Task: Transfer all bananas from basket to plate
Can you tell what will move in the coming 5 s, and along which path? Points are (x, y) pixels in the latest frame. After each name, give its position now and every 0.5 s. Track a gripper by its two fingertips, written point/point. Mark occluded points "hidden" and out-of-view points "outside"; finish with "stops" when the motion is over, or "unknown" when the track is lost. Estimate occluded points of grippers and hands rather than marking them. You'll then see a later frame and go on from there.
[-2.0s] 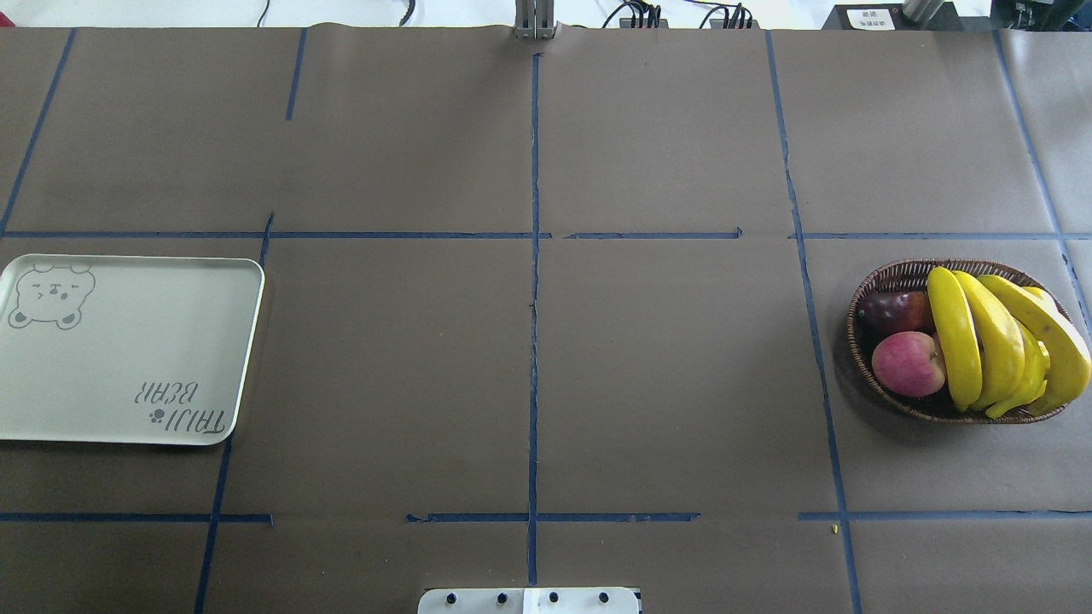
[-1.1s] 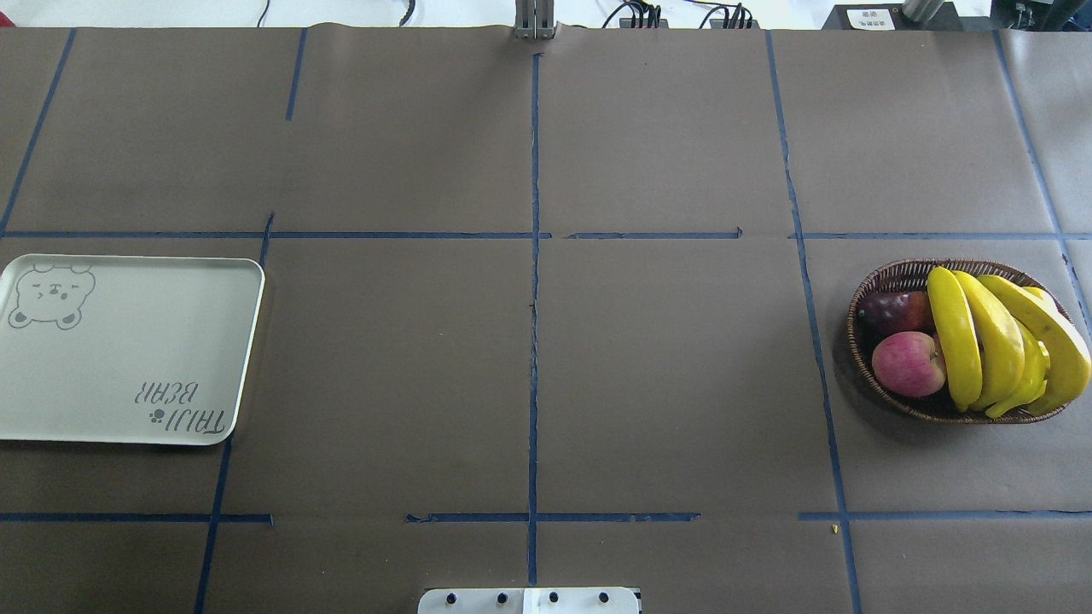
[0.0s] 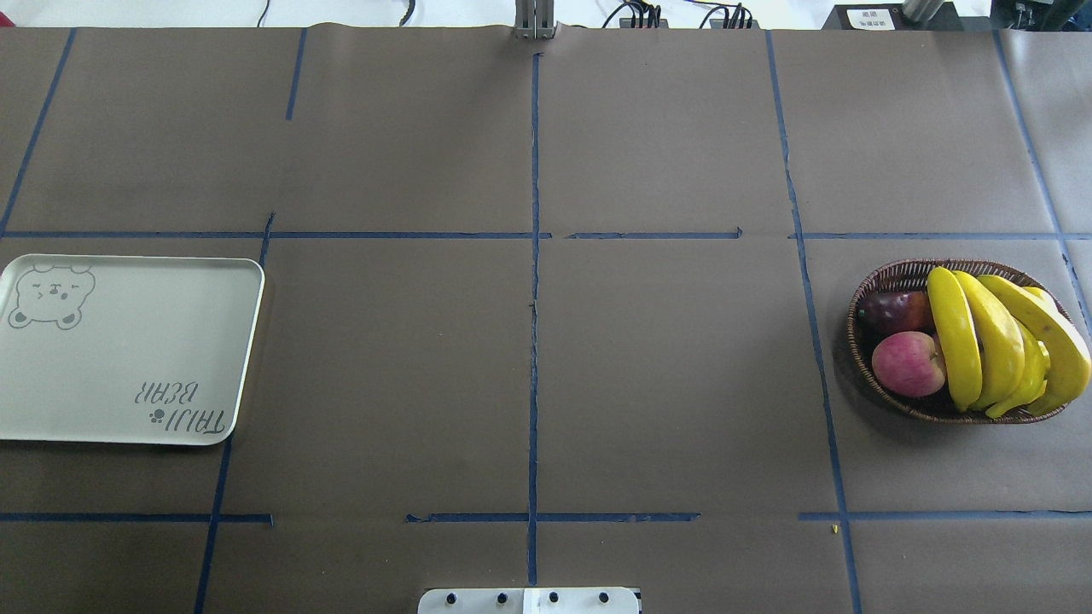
large curved yellow banana: (1049, 341) (1049, 341) (1049, 341) (1049, 341) (1049, 341) (1049, 341) (1049, 341) (1049, 341) (1049, 341) (1049, 341) (1059, 316)
robot's right gripper: outside outside outside outside outside (1074, 299)/outside (1055, 327)/outside (1047, 344)/outside (1047, 352)/outside (1049, 355)/(1088, 358) (1051, 341)/(1072, 342)

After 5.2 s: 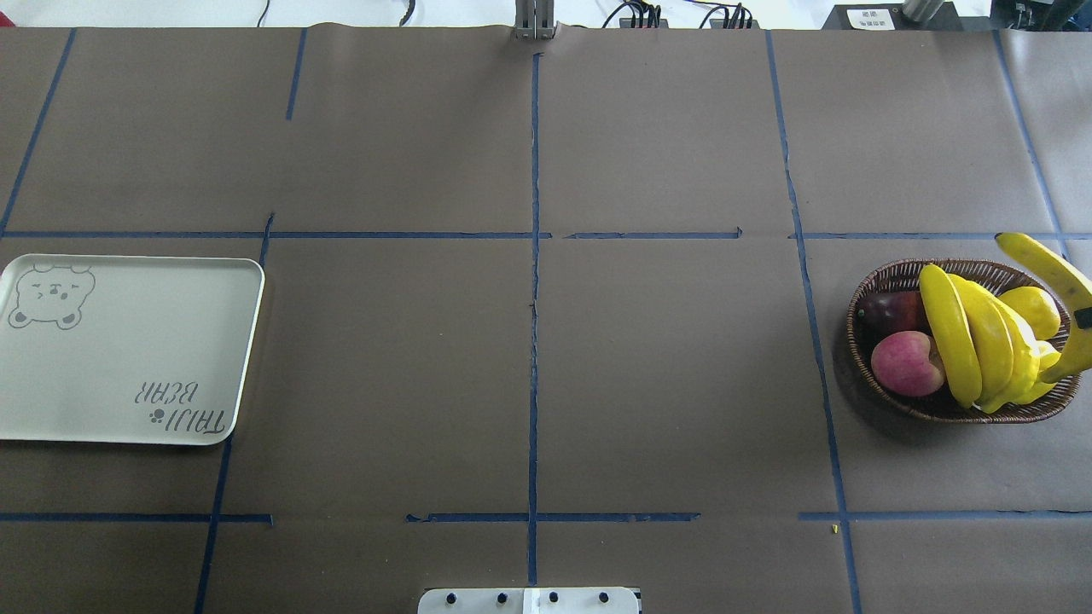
large curved yellow banana: (1065, 302) (997, 251) (929, 200) (831, 168) (645, 222) (546, 275) (530, 285) (511, 300) (510, 294) (500, 284) (373, 257)
robot's left gripper: outside outside outside outside/(26, 150) (181, 183)/(231, 150) (379, 225)/(424, 177) (477, 271)/(525, 224) (505, 285)/(552, 240) (522, 267)/(540, 251) (514, 259)/(532, 243) (412, 234)/(430, 220)
robot's right gripper: (1075, 322)/outside outside (986, 194)/(1005, 197) (762, 188)/(786, 192) (637, 247)/(664, 249) (531, 309)/(561, 311) (513, 312)/(544, 315) (502, 327)/(533, 329) (501, 333)/(534, 335) (485, 329)/(558, 334) (500, 325)/(577, 331)

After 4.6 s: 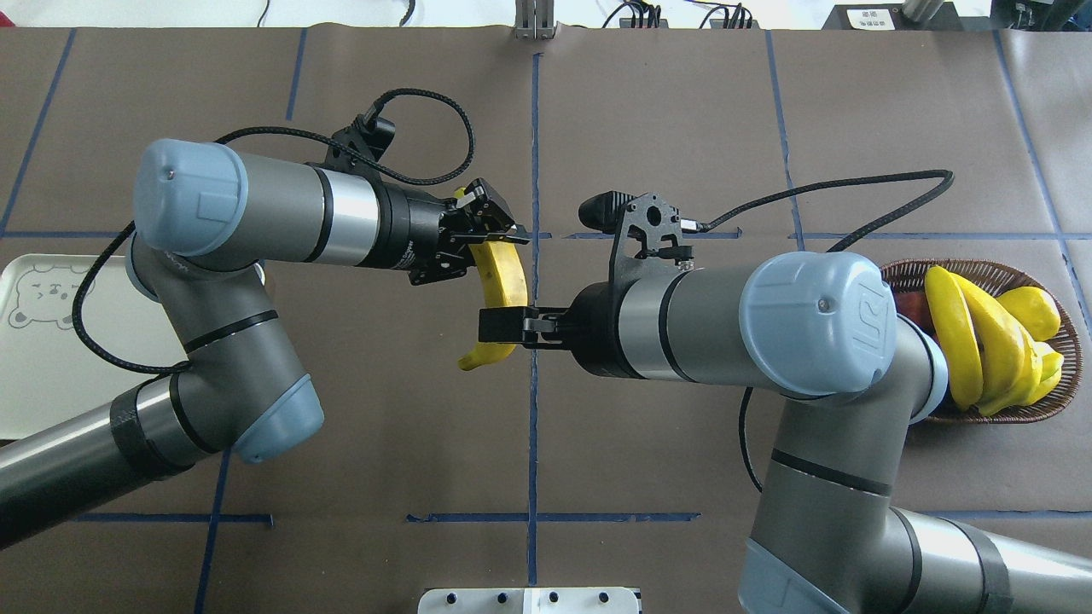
large curved yellow banana: (497, 281) (328, 248) (117, 283) (38, 317) (32, 322) stops
robot's left gripper: (502, 253)/(520, 237) (353, 226)/(373, 213) (133, 257)/(155, 251) (46, 298)/(71, 294) (27, 296)/(53, 293) (8, 293)/(67, 286) (13, 278)/(84, 271) (23, 262)/(94, 255) (39, 260)/(108, 252) (49, 263)/(117, 255) (50, 262)/(118, 255)
robot's right gripper: (485, 328)/(559, 333) (511, 320)/(590, 327) (562, 282)/(640, 294) (584, 269)/(662, 284) (588, 263)/(666, 279) (617, 256)/(693, 273) (695, 257)/(768, 272) (832, 287)/(904, 283) (969, 311)/(1036, 301) (987, 331)/(1046, 325) (989, 335)/(1039, 331)

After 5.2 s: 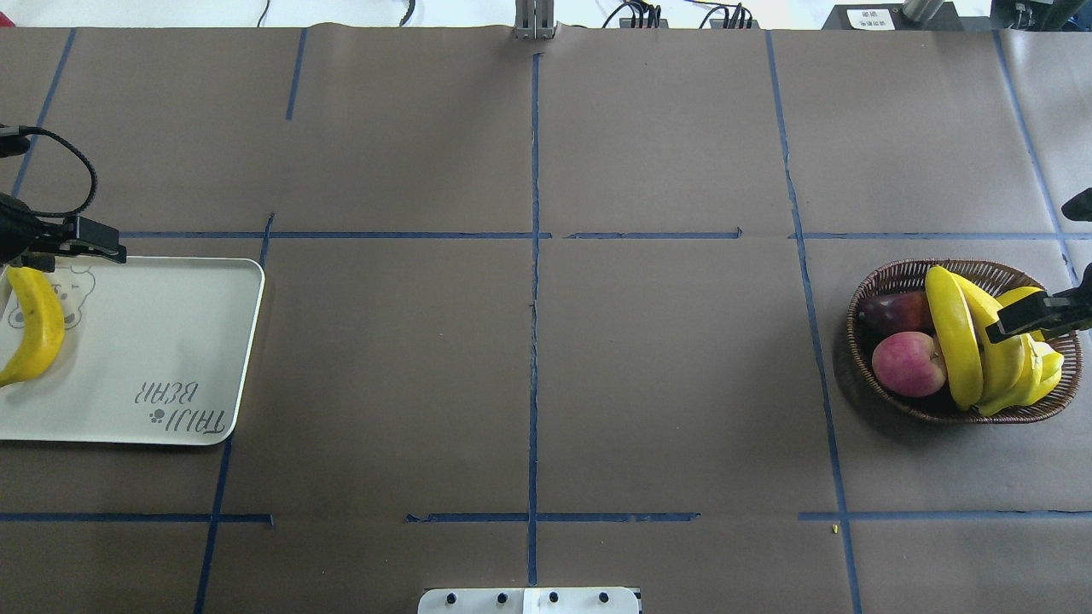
curved yellow banana: (993, 339) (993, 339) (993, 339) (994, 339) (1001, 326) (1015, 293) (1024, 255) (947, 193) (761, 182) (656, 219) (551, 255)
robot's left gripper: (50, 262)/(118, 254) (52, 262)/(119, 254) (52, 262)/(119, 254) (51, 262)/(118, 254) (51, 262)/(118, 254) (51, 261)/(119, 254) (52, 261)/(120, 254) (73, 249)/(139, 241) (198, 207)/(258, 184) (324, 193)/(373, 147) (438, 227)/(486, 170)
robot's right gripper: (989, 336)/(1039, 333) (989, 337)/(1039, 334) (986, 340)/(1035, 337) (985, 343)/(1030, 340) (992, 345)/(1013, 343) (995, 324)/(1015, 322) (1037, 268)/(1058, 267) (942, 191)/(963, 191) (726, 195)/(749, 197) (604, 244)/(627, 247) (531, 288)/(556, 290)

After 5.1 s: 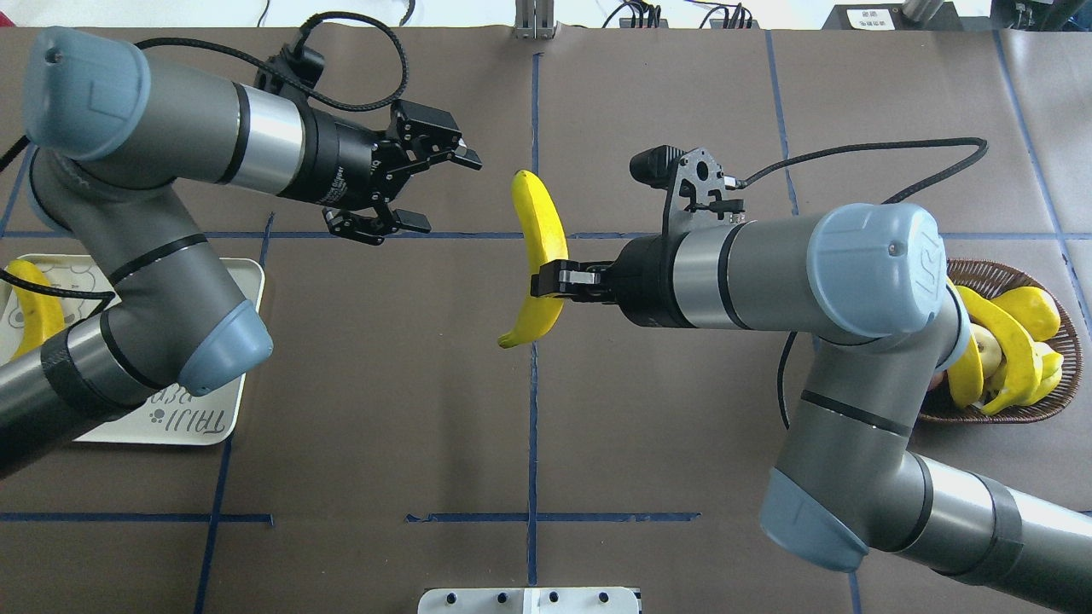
curved yellow banana: (539, 259) (529, 270) (529, 271) (527, 266) (427, 248) (241, 269) (129, 307) (102, 322) (101, 331) stops
robot's left gripper: (448, 231)/(496, 175) (503, 256)/(552, 203) (527, 246)/(552, 219) (529, 235)/(545, 217) (442, 222)/(459, 207) (221, 244)/(241, 234) (126, 281)/(147, 273) (84, 290)/(106, 284) (66, 285)/(129, 269) (102, 268)/(165, 249) (123, 259)/(184, 238)
robot's right gripper: (529, 289)/(554, 292) (522, 294)/(547, 296) (523, 294)/(547, 296) (509, 290)/(568, 298) (522, 281)/(589, 292) (622, 224)/(689, 246) (672, 214)/(741, 235) (700, 222)/(768, 242) (761, 247)/(828, 261) (875, 317)/(942, 316) (918, 334)/(988, 333)

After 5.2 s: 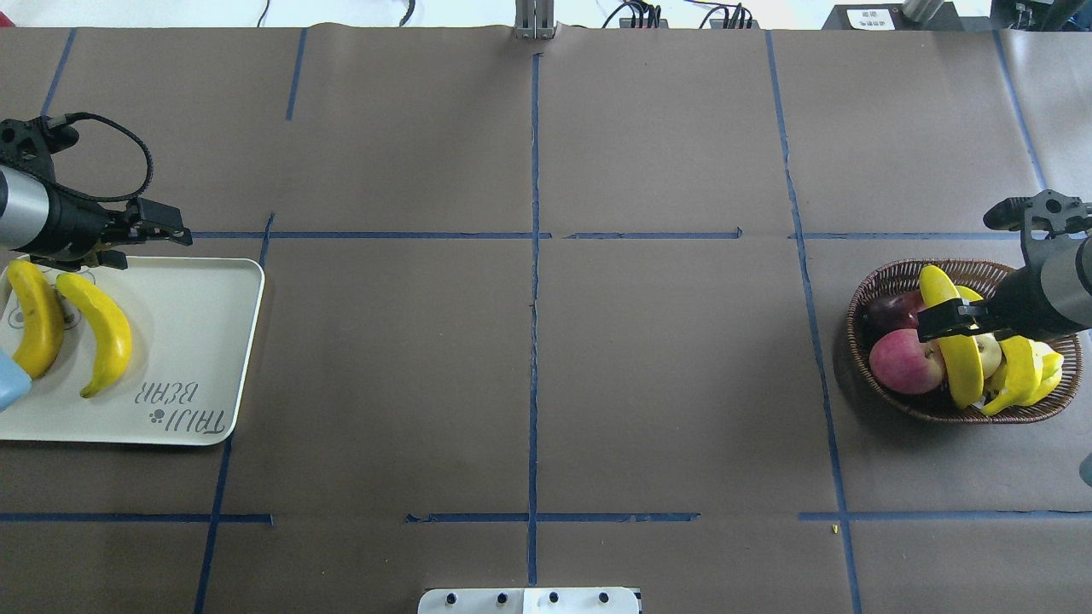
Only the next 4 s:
straighter yellow banana: (954, 334) (956, 335) (964, 332) (977, 326) (866, 283) (742, 236) (589, 288) (531, 306) (500, 314)
robot's left gripper: (124, 259)/(185, 238) (124, 260)/(185, 239) (127, 258)/(188, 237) (130, 257)/(190, 236) (141, 250)/(201, 229) (230, 219)/(284, 184) (343, 224)/(392, 176) (435, 247)/(489, 199) (495, 287)/(552, 244)
robot's right gripper: (926, 336)/(996, 333) (932, 344)/(997, 338) (934, 352)/(970, 348) (953, 346)/(987, 341) (910, 305)/(941, 299) (728, 242)/(758, 247) (564, 297)/(590, 304) (491, 324)/(520, 331) (479, 324)/(508, 330)

